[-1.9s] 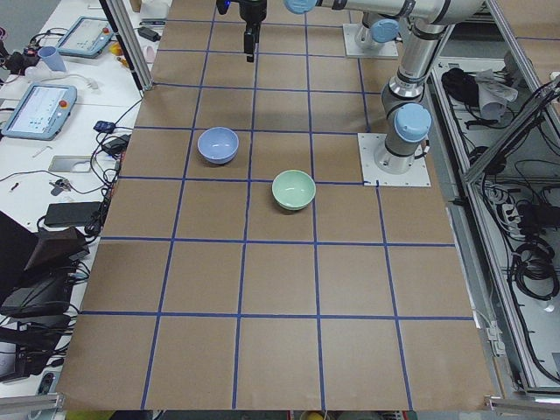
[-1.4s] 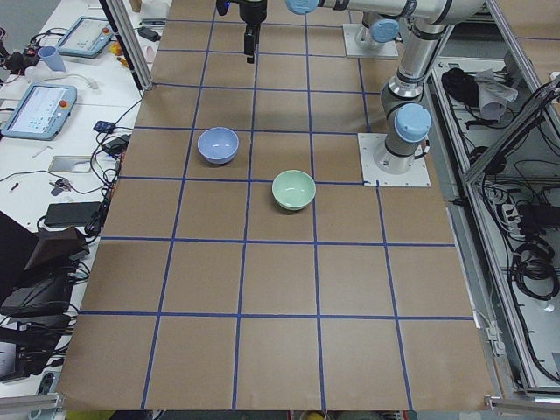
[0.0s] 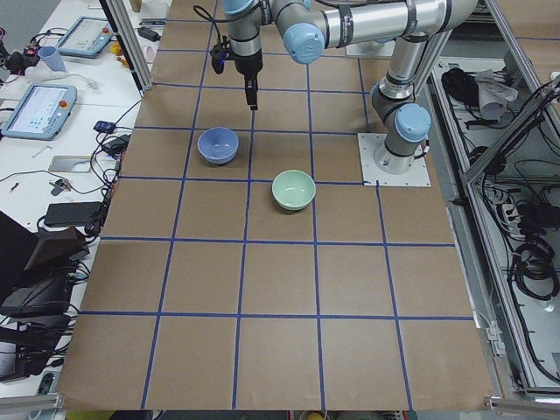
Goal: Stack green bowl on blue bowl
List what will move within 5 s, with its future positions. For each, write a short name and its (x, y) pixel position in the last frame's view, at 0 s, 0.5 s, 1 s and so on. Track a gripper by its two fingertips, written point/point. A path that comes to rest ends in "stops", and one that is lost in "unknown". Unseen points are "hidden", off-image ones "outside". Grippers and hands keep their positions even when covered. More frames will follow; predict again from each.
robot's left gripper: (255, 110)/(255, 90) (266, 143)/(267, 121) (275, 178)/(277, 154) (284, 206)/(287, 183) (286, 214)/(290, 190) (293, 221)/(295, 197) (297, 221)/(298, 197) (298, 221)/(298, 198) (298, 221)/(298, 200) (297, 212)/(297, 208) (297, 211)/(296, 208)

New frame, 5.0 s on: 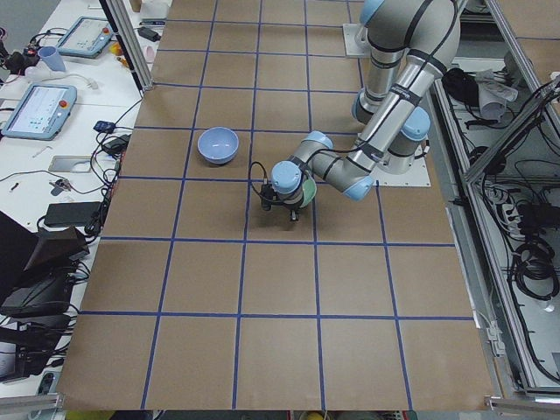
green bowl: (294, 190) (294, 189) (294, 188) (294, 186) (283, 177) (270, 166) (249, 148) (236, 143) (224, 140) (217, 138) (217, 140)
robot's left gripper: (297, 211)/(296, 208) (296, 210)/(296, 207) (296, 210)/(296, 207) (297, 208)/(297, 205) (292, 200)/(292, 197) (272, 186)/(272, 183) (251, 168)/(251, 165) (233, 150)/(232, 148) (224, 152)/(223, 149) (221, 154)/(220, 151) (220, 155)/(220, 152)

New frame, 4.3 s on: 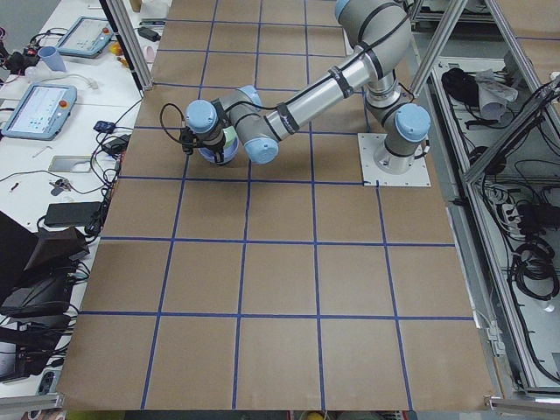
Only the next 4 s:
robot's left gripper: (222, 153)/(221, 151) (220, 155)/(220, 152) (221, 159)/(219, 145) (221, 143)/(221, 121) (232, 104)/(234, 85) (244, 73)/(249, 56) (251, 62)/(257, 45) (254, 69)/(258, 52) (255, 69)/(259, 51)

